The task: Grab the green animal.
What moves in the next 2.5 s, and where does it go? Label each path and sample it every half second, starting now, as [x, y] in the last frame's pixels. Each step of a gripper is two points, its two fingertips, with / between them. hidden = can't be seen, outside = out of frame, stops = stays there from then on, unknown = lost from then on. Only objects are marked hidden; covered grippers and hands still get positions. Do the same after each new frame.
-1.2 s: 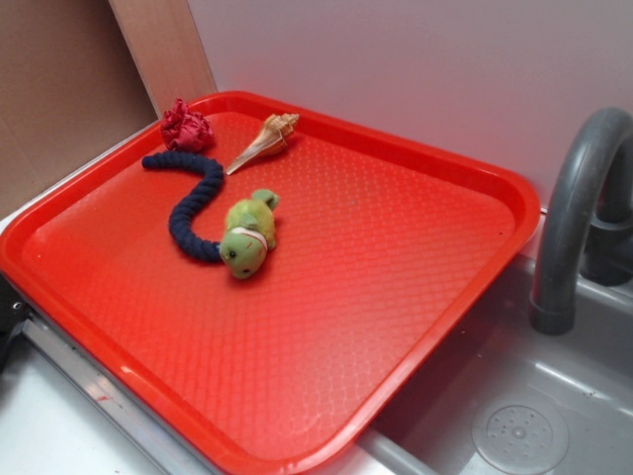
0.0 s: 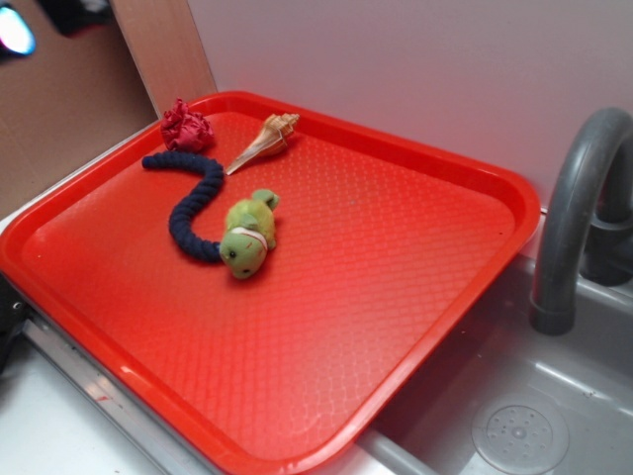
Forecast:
green plush turtle: [248, 234] [248, 234] [242, 233] [218, 215] [132, 134] [63, 69]
dark blue rope: [191, 203] [191, 203] [186, 208] [182, 214] stops
black robot gripper: [22, 54]/[81, 34] [138, 134]/[194, 118] [184, 201]/[238, 194] [192, 237]/[242, 239] [115, 158]/[154, 165] [54, 95]/[84, 106]

